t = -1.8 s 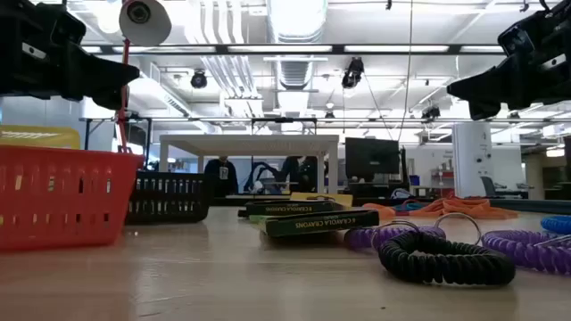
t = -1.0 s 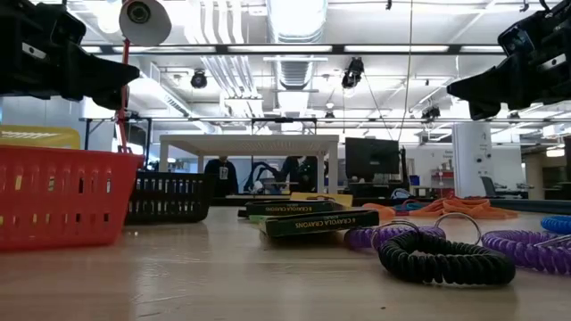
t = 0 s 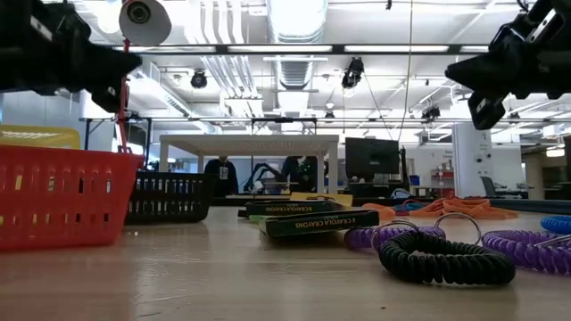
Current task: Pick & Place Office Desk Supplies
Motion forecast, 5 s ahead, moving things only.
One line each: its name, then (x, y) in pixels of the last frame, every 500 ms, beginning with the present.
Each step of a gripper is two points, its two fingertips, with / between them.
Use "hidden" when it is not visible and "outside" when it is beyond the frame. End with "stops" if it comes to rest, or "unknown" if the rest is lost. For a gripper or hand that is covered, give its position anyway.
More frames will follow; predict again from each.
black plastic basket: (159, 197) (159, 197) (159, 197) (159, 197) (164, 197) (190, 166) (221, 109) (206, 121) stops
robot's left gripper: (142, 60)/(140, 58) (163, 47)/(163, 46) (167, 114)/(167, 113) (151, 178)/(152, 182) (159, 187)/(161, 190) (179, 145)/(180, 145) (203, 116)/(203, 115) (188, 122)/(189, 122) (185, 122)/(193, 119) (190, 72)/(195, 68) (145, 73)/(146, 62)
robot's right gripper: (446, 73)/(445, 75) (439, 87)/(438, 89) (432, 86)/(431, 88) (432, 87)/(431, 89) (433, 88)/(432, 90) (433, 88)/(432, 90) (432, 87)/(431, 89) (432, 87)/(431, 89) (432, 87)/(431, 89) (428, 100)/(427, 103) (367, 85)/(365, 96)

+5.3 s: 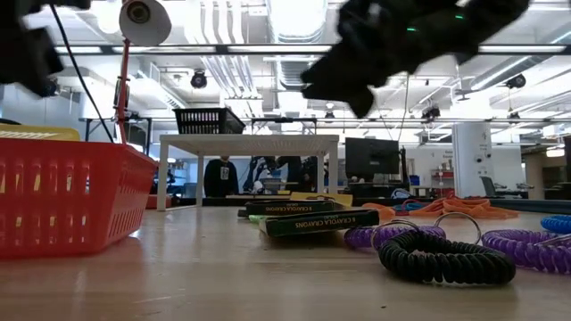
red plastic basket: (70, 197) (71, 197) (116, 162) (247, 75) (294, 112) (289, 125) (284, 125) stops
yellow plastic basket: (34, 171) hidden hidden (40, 194) stops
robot's left gripper: (45, 101)/(35, 88) (36, 185)/(19, 171) (83, 155)/(82, 154) (251, 73)/(251, 72) (280, 110)/(280, 110) (274, 124)/(273, 124) (274, 133)/(273, 135) (269, 119)/(269, 121) (245, 42)/(244, 40) (99, 65)/(107, 54) (27, 171)/(49, 170)
robot's right gripper: (293, 82)/(294, 95) (232, 96)/(234, 108) (298, 75)/(295, 86) (367, 93)/(365, 100) (370, 75)/(368, 81) (365, 90)/(364, 95) (367, 85)/(366, 91) (367, 84)/(365, 91) (326, 66)/(325, 71) (293, 53)/(291, 58) (294, 44)/(292, 51)

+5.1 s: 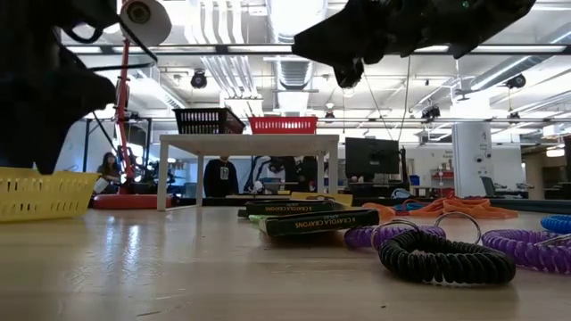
yellow plastic basket: (40, 194) (88, 183) (138, 194) (148, 185) (144, 195) (144, 195) (156, 187) (216, 125) (257, 102) (279, 114) (285, 117)
robot's left gripper: (28, 176)/(47, 175) (109, 172)/(110, 171) (146, 197)/(144, 195) (144, 110)/(130, 92) (109, 116)/(108, 106) (105, 151)/(103, 142) (108, 149)/(105, 140) (132, 125)/(132, 116) (157, 81)/(156, 69) (165, 73)/(164, 60) (166, 70)/(165, 56)
robot's right gripper: (294, 42)/(292, 49) (297, 29)/(294, 37) (292, 30)/(290, 39) (272, 79)/(273, 88) (201, 148)/(204, 155) (185, 169)/(188, 174) (207, 188)/(208, 189) (256, 93)/(256, 93) (292, 103)/(292, 103) (298, 109)/(298, 109) (296, 101)/(298, 100)

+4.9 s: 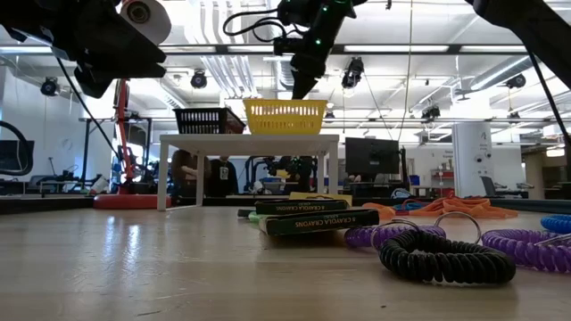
yellow and green crayon box: (303, 205) (303, 205) (303, 205) (303, 205) (303, 205) (308, 205) (312, 205) (311, 198) (308, 183) (305, 167) (323, 120)
robot's left gripper: (166, 71)/(165, 57) (165, 73)/(164, 60) (167, 77)/(167, 64) (168, 79)/(168, 67) (199, 119)/(202, 110) (221, 91)/(225, 80) (221, 94)/(225, 82) (220, 96)/(223, 84) (222, 96)/(226, 84) (223, 104)/(229, 91) (259, 156)/(279, 140)
robot's right gripper: (293, 107)/(294, 106) (339, 94)/(339, 96) (324, 115)/(325, 116) (367, 112)/(368, 112) (348, 143)/(349, 152) (319, 196)/(321, 201) (315, 156)/(315, 157) (328, 189)/(327, 194) (330, 210)/(327, 215) (315, 146)/(315, 147) (323, 100)/(323, 100)

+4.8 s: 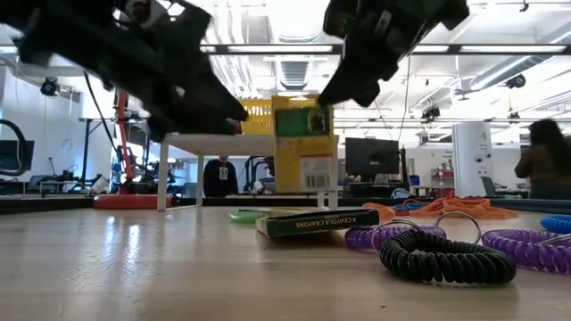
yellow and green crayon box: (304, 144) (344, 92) (341, 149) (343, 151) (347, 148) (354, 143) (354, 146) (346, 133) (322, 116) (295, 98) (271, 86)
robot's left gripper: (239, 134)/(250, 120) (298, 145)/(314, 128) (291, 162)/(302, 152) (296, 151)/(310, 138) (293, 163)/(303, 155) (321, 155)/(336, 136) (320, 151)/(334, 132) (330, 130)/(341, 114) (295, 110)/(297, 107) (261, 2)/outside (270, 90)/(272, 90)
robot's right gripper: (321, 102)/(321, 102) (326, 103)/(326, 103) (345, 106)/(345, 106) (339, 93)/(339, 93) (350, 100)/(350, 101) (342, 95)/(342, 95) (345, 90)/(345, 90) (331, 78)/(331, 78) (338, 45)/(338, 46) (365, 86)/(365, 88) (395, 85)/(394, 89)

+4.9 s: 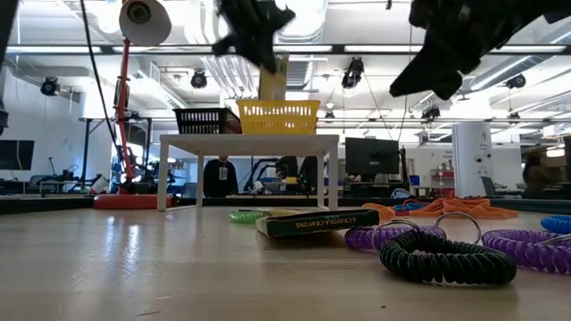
yellow and green crayon box: (273, 84) (265, 93) (260, 101) (266, 104) (273, 105) (275, 107) (273, 106) stops
robot's left gripper: (270, 77)/(272, 77) (264, 98)/(267, 98) (252, 98)/(255, 98) (258, 110)/(268, 110) (272, 105)/(285, 102) (277, 102)/(290, 98) (273, 99)/(283, 97) (273, 107)/(284, 105) (264, 94)/(274, 93) (275, 98)/(280, 98) (278, 92)/(279, 92)
robot's right gripper: (391, 90)/(391, 93) (401, 82)/(400, 86) (398, 81)/(397, 84) stops

